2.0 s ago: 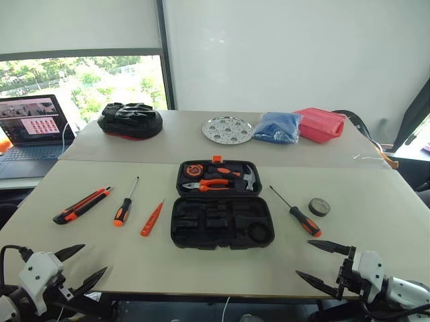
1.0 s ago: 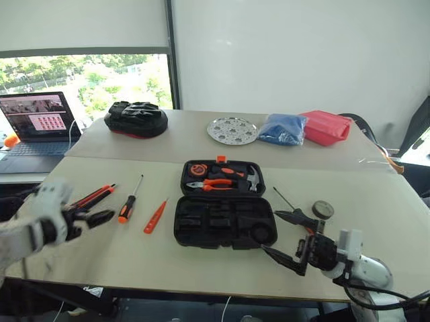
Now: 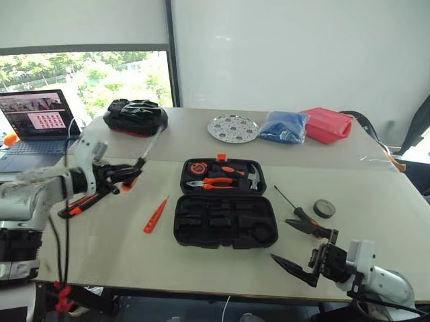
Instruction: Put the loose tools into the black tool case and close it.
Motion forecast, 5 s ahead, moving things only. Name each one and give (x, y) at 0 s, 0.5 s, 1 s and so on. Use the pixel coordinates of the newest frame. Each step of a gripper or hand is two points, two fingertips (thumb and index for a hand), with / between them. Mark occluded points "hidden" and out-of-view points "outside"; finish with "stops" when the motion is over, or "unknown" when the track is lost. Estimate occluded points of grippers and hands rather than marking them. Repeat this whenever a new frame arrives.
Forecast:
black and orange screwdriver: (140, 163) (210, 199) (212, 200) (211, 198) (213, 199) (216, 200) (213, 199) stops
black and orange screwdriver: (300, 215) (300, 215) (300, 215) (300, 215) (300, 215) (300, 215) (300, 215) (300, 215) (301, 216) (301, 218) (293, 225)
left gripper: (134, 166)/(142, 171) (193, 197)/(196, 203) (200, 197)/(203, 204) (212, 188)/(214, 194) (210, 193)/(211, 198) (210, 196)/(212, 200) (174, 201)/(177, 219) (142, 205)/(147, 232) (148, 209)/(154, 237) (156, 212)/(163, 242) (152, 213)/(161, 241)
right gripper: (284, 221)/(270, 254) (295, 222)/(276, 254) (291, 222)/(271, 254) (290, 228)/(271, 260) (289, 228)/(269, 259) (288, 227)/(269, 259) (331, 246)/(308, 269) (356, 237)/(330, 253) (330, 224)/(314, 236) (302, 214)/(298, 221) (245, 198)/(243, 204)

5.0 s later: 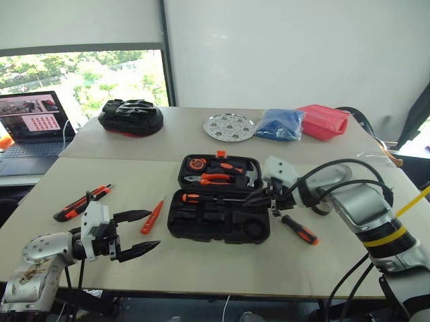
black and orange screwdriver: (293, 225) (293, 225) (293, 225) (302, 224) (288, 207) (243, 195) (237, 203) (229, 208) (229, 205) stops
right gripper: (245, 198)/(243, 204) (307, 209)/(303, 223) (303, 212)/(294, 228) (300, 219)/(294, 227) (286, 204)/(284, 213) (243, 193)/(240, 201) (236, 200)/(234, 207) (231, 203)/(229, 211) (234, 201)/(231, 210) (237, 201)/(235, 209) (237, 201)/(235, 210)
human hand: outside (9, 157)/(24, 156) (9, 162)/(22, 164) (5, 153)/(18, 153) (3, 152)/(15, 152) outside outside outside outside outside outside

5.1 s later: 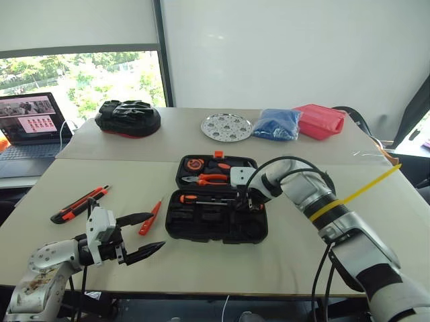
orange voltage tester pen: (153, 219) (153, 219) (153, 219) (153, 219) (153, 219) (153, 219) (153, 219) (150, 218) (149, 214) (173, 200) (200, 212)
left gripper: (154, 215)/(166, 241) (153, 215)/(165, 242) (152, 214)/(163, 241) (151, 214)/(164, 240) (136, 217)/(151, 242) (77, 235)/(99, 251) (96, 226)/(119, 235) (139, 211)/(156, 216) (149, 209)/(155, 213) (174, 196)/(175, 204) (197, 208)/(197, 216)
right gripper: (236, 201)/(234, 210) (233, 197)/(231, 211) (228, 200)/(226, 206) (226, 202)/(224, 207) (229, 203)/(227, 213) (269, 200)/(264, 227) (285, 202)/(276, 236) (272, 192)/(266, 229) (268, 193)/(264, 231) (269, 199)/(263, 233) (267, 214)/(261, 244)

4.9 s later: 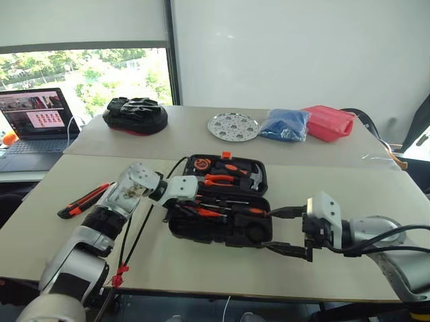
orange and black utility knife: (83, 204) (83, 204) (83, 204) (83, 204) (83, 204) (83, 204) (83, 204) (83, 204) (83, 204) (86, 201) (97, 203)
left gripper: (197, 209)/(197, 217) (197, 208)/(196, 216) (202, 202)/(196, 217) (201, 201)/(198, 213) (202, 205)/(202, 209) (204, 207)/(203, 211) (169, 200)/(174, 213) (30, 243)/(64, 246) (68, 199)/(93, 204) (79, 197)/(102, 202) (96, 199)/(106, 204)
right gripper: (267, 214)/(261, 244) (270, 213)/(263, 243) (268, 208)/(261, 238) (266, 205)/(260, 236) (265, 200)/(259, 231) (263, 199)/(257, 229) (267, 193)/(257, 224) (266, 196)/(255, 231) (259, 185)/(248, 221) (259, 184)/(249, 218) (261, 182)/(250, 217)

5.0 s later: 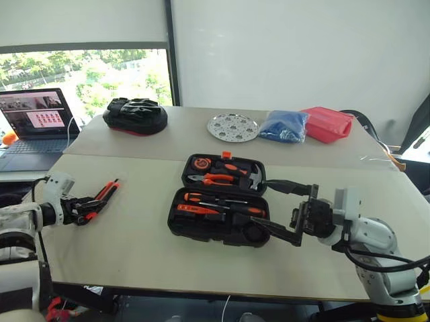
orange and black utility knife: (97, 203) (142, 203) (182, 217) (207, 225) (207, 227) (208, 227) (209, 228) (210, 229) (205, 227) stops
black tape roll: (322, 207) (322, 207) (322, 207) (322, 207) (322, 207) (322, 207) (322, 207) (322, 207) (322, 207) (322, 207) (303, 202)
left gripper: (96, 199)/(106, 204) (138, 198)/(144, 207) (177, 211)/(179, 222) (201, 218)/(201, 231) (212, 207)/(208, 237) (204, 216)/(204, 221) (206, 220)/(205, 224) (207, 224)/(206, 227) (152, 207)/(155, 233) (156, 203)/(161, 230) (160, 206)/(164, 234)
right gripper: (261, 182)/(250, 217) (268, 190)/(257, 225) (276, 199)/(265, 234) (281, 203)/(270, 239) (281, 204)/(270, 239) (279, 205)/(269, 240) (286, 204)/(273, 238) (292, 204)/(277, 237) (365, 248)/(342, 270) (333, 199)/(315, 220) (305, 199)/(295, 214)

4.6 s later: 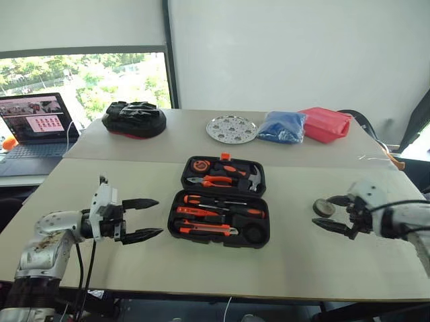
black and orange screwdriver: (213, 200) (213, 200) (213, 200) (213, 200) (213, 200) (213, 200) (213, 202) (211, 212) (209, 221) stops
black and orange screwdriver: (234, 209) (234, 209) (234, 209) (234, 209) (234, 209) (234, 209) (235, 211) (235, 221) (234, 231) stops
orange voltage tester pen: (198, 211) (198, 211) (198, 211) (198, 211) (198, 211) (198, 211) (198, 214) (197, 225) (194, 235) stops
orange and black utility knife: (205, 227) (205, 227) (205, 227) (205, 227) (205, 227) (205, 227) (206, 231) (206, 243) (203, 255) stops
black tape roll: (322, 207) (299, 201) (276, 194) (256, 213) (255, 221) (254, 230) (256, 234) (258, 246) (258, 258) stops
black tool case: (221, 202) (221, 202) (221, 202) (221, 202) (221, 202) (221, 202) (221, 204) (221, 214) (219, 223) stops
left gripper: (159, 203)/(163, 230) (161, 207)/(165, 234) (162, 211)/(166, 239) (161, 209)/(165, 233) (158, 204)/(163, 219) (156, 198)/(160, 205) (169, 204)/(170, 208) (169, 219)/(169, 225) (170, 221)/(169, 227) (179, 202)/(179, 207) (185, 190)/(185, 194)
right gripper: (326, 200)/(312, 220) (300, 199)/(290, 213) (275, 197)/(269, 205) (261, 214)/(256, 221) (271, 214)/(267, 221) (280, 215)/(278, 220) (274, 204)/(273, 207) (270, 216)/(270, 220) (270, 221)/(270, 226) (268, 206)/(267, 211) (262, 199)/(262, 204)

